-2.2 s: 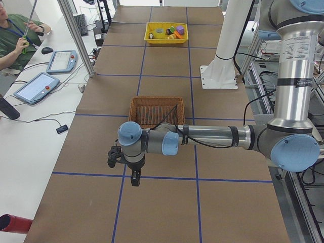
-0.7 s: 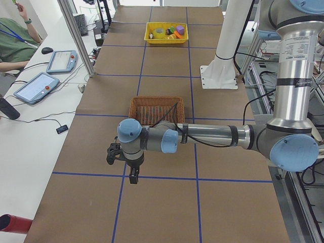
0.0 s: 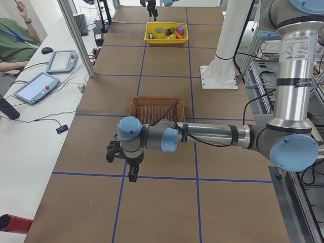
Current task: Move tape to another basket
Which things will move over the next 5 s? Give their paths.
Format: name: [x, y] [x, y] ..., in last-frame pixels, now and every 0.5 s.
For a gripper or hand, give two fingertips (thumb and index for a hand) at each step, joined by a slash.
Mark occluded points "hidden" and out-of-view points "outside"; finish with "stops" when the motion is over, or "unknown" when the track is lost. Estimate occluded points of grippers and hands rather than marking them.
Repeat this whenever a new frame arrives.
yellow tape roll: [159, 33] [159, 33] [159, 33] [158, 32] [156, 31] [153, 31] [149, 33] [145, 35] [150, 40] [158, 45] [166, 47]
hand on the right: [20, 5]/[17, 2] [21, 5]/[17, 2] [21, 5]/[18, 3] [22, 5]/[19, 3] [22, 5]/[18, 3] [22, 6]/[18, 4] [22, 8]/[18, 6] [22, 9]/[18, 8] [23, 18]/[19, 18] [23, 30]/[19, 32] [17, 41]/[14, 45]
robot's left gripper: [135, 179]/[139, 162] [135, 179]/[139, 162] [135, 180]/[139, 162] [135, 180]/[139, 162] [135, 179]/[139, 162] [134, 177]/[138, 160] [128, 172]/[133, 155] [123, 160]/[129, 144] [123, 136]/[128, 119] [127, 118]/[132, 101] [132, 109]/[137, 92]
robot's right gripper: [156, 22]/[152, 18] [158, 28]/[153, 24] [159, 32]/[155, 29] [158, 33]/[156, 31] [155, 31]/[154, 30] [151, 26]/[150, 25] [144, 27]/[144, 26] [144, 33]/[144, 33] [149, 39]/[148, 40] [158, 46]/[158, 48] [167, 51]/[166, 53]

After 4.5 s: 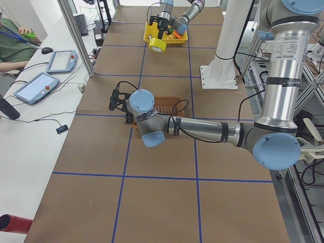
yellow tape roll: [157, 45] [166, 47] [172, 48] [176, 46] stops
hand on the right: [24, 29]/[20, 31] [17, 41]/[15, 45] [14, 49]/[13, 55] [18, 50]/[17, 57] stops
robot's left gripper: [127, 118]/[131, 101] [132, 109]/[137, 93] [142, 97]/[144, 80] [149, 74]/[148, 58] [158, 56]/[157, 42] [169, 49]/[168, 36] [175, 47]/[173, 34] [177, 44]/[175, 36] stops
robot's right gripper: [157, 46]/[157, 47] [166, 51]/[166, 53] [173, 50]/[172, 52] [176, 49]/[175, 51] stops

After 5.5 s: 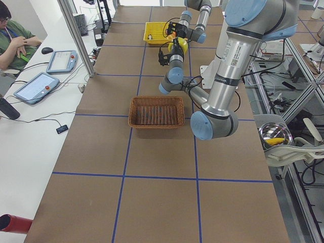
yellow tape roll: [178, 46] [172, 49] [166, 51] [159, 56] [143, 71] [143, 82] [146, 92] [149, 100] [152, 104] [156, 108] [159, 110]
robot's left gripper: [177, 43]/[177, 38] [177, 43]/[177, 40] [175, 45]/[174, 41] [158, 50]/[158, 47] [143, 64]/[143, 61] [137, 85]/[137, 82] [142, 99]/[142, 95] [152, 95]/[153, 92] [157, 97]/[158, 95] [157, 103]/[157, 101] [154, 108]/[157, 100]
robot's right gripper: [177, 46]/[175, 51] [177, 44]/[175, 51] [170, 40]/[167, 48] [152, 37]/[150, 41] [137, 31]/[135, 29] [136, 24]/[132, 17] [140, 16]/[136, 11] [144, 14]/[140, 10] [147, 11]/[144, 7] [152, 11]/[149, 7] [155, 10]/[152, 6]

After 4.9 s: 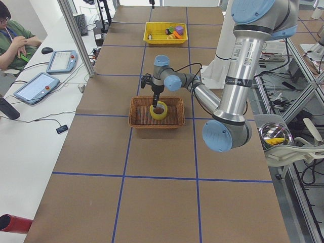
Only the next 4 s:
hand on the left: [23, 37]/[27, 41] [23, 37]/[27, 41] [23, 38]/[27, 42] [24, 38]/[27, 42] [20, 38]/[24, 43] [16, 38]/[20, 43] [14, 38]/[18, 42] [14, 36]/[17, 40] [13, 35]/[17, 38]
hand on the right: [18, 51]/[19, 58] [18, 51]/[19, 58] [19, 51]/[19, 58] [19, 51]/[20, 58] [17, 46]/[16, 51] [15, 41]/[11, 44] [13, 36]/[8, 37] [10, 30]/[5, 30] [8, 25]/[3, 25]
robot's left gripper: [155, 107]/[157, 101] [151, 109]/[154, 100] [136, 129]/[141, 118] [128, 175]/[132, 158] [133, 194]/[137, 175] [133, 190]/[136, 171] [134, 179]/[137, 160] stops
robot's right gripper: [154, 10]/[152, 6] [155, 9]/[152, 5] [156, 8]/[154, 4] [158, 7]/[156, 3] stops

